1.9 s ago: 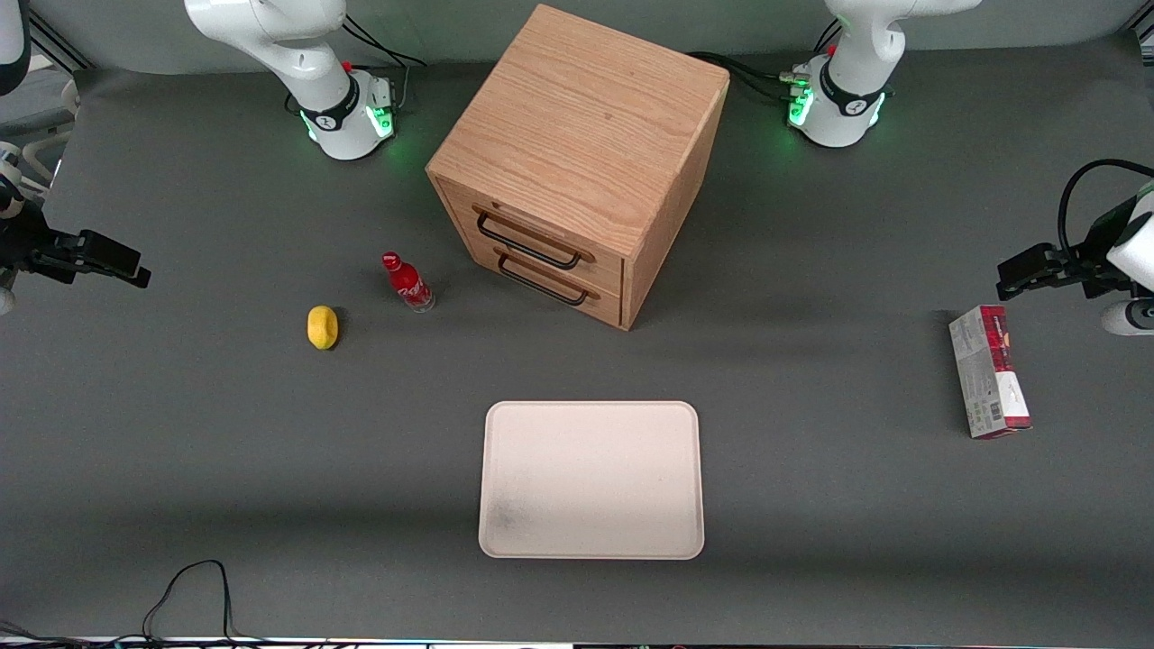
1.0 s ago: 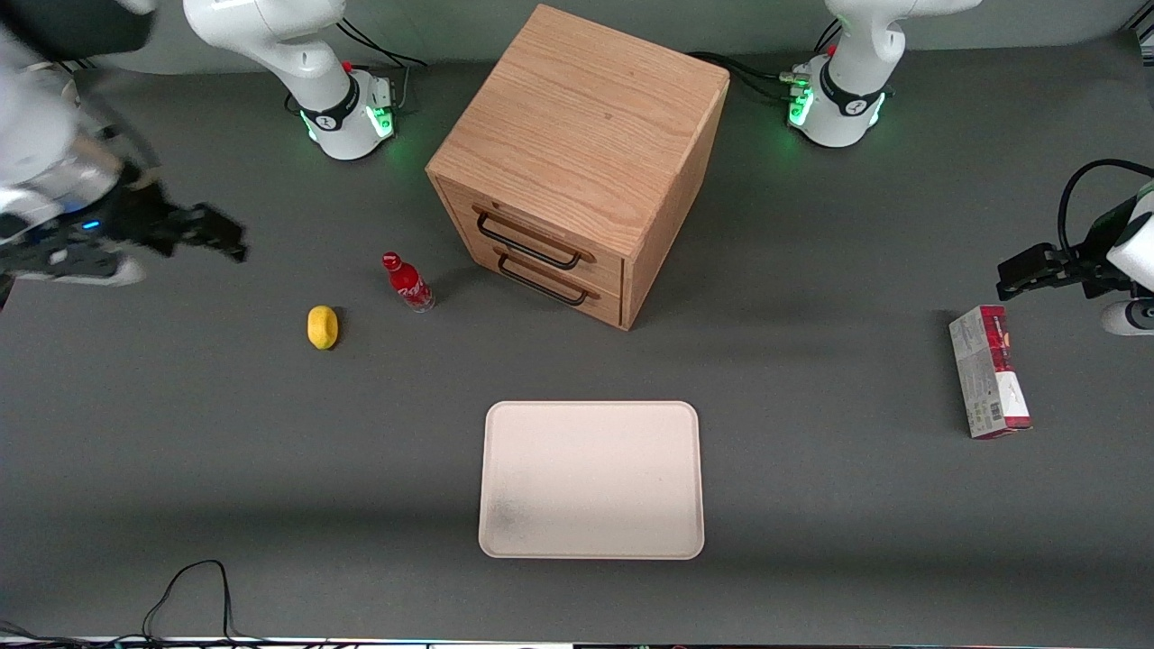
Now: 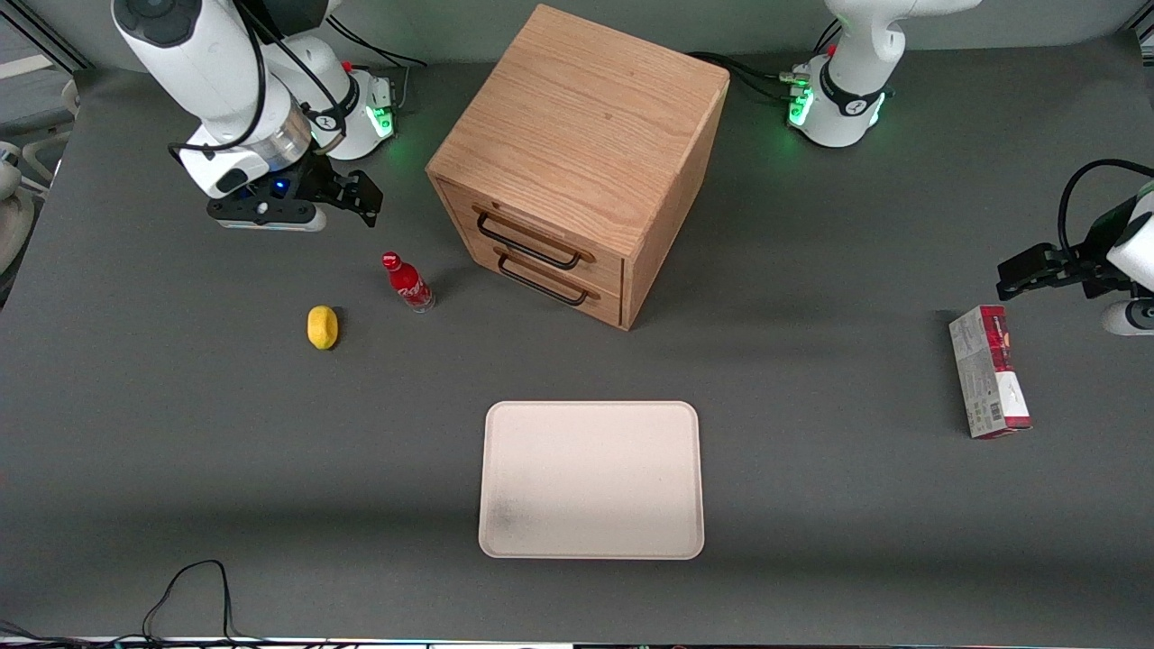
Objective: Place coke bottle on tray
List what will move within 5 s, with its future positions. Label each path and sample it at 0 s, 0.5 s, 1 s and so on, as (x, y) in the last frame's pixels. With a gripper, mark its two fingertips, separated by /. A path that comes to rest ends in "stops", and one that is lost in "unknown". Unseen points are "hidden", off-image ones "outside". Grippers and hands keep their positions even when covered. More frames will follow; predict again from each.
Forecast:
red coke bottle: (409, 283) (409, 283) (409, 283) (410, 283) (411, 285) (406, 282) (365, 244) (340, 205) (405, 308) (456, 404) (471, 452)
gripper: (312, 219)/(372, 222) (345, 254)/(400, 255) (368, 268)/(417, 268) (368, 266)/(418, 265) (387, 269)/(404, 269) (383, 266)/(400, 266) (333, 227)/(354, 227) (294, 168)/(318, 168) (380, 296)/(404, 297) (425, 385)/(449, 385) (443, 434)/(465, 435)

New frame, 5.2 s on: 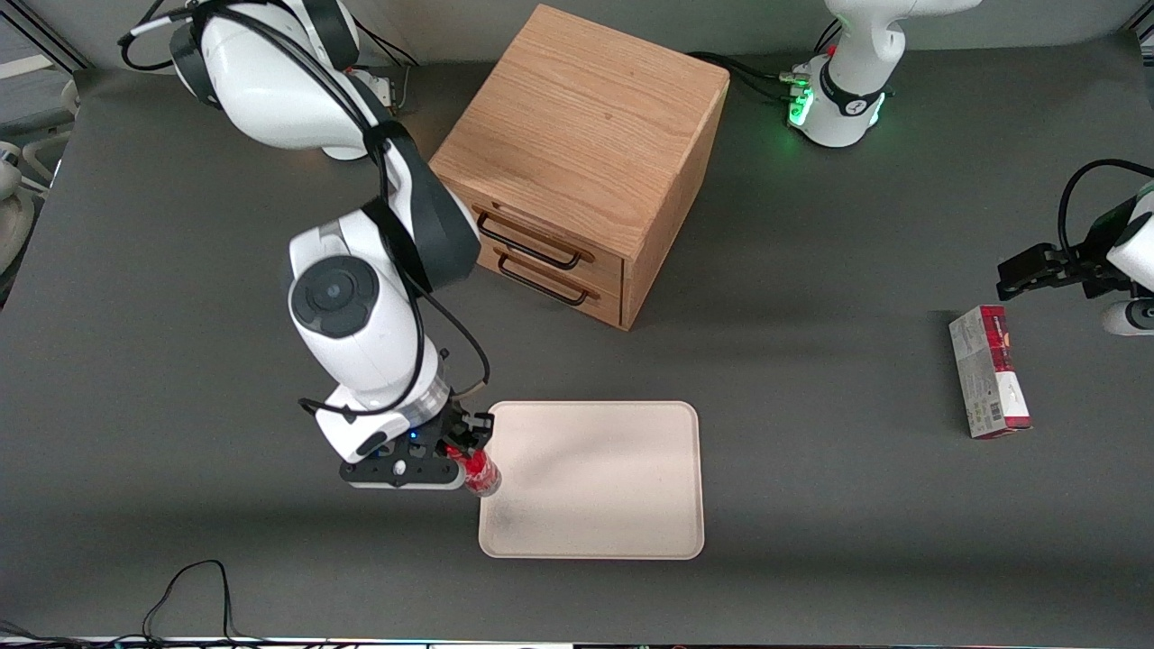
red coke bottle: (476, 469) (501, 483) (500, 499) stops
gripper: (449, 454)/(470, 455) (472, 472)/(492, 472) (474, 486)/(494, 486) (478, 485)/(497, 484) (481, 479)/(500, 478) (476, 484)/(505, 483) (461, 485)/(519, 483) (413, 425)/(478, 424) (299, 320)/(375, 317) (155, 309)/(229, 306) (84, 308)/(155, 308)

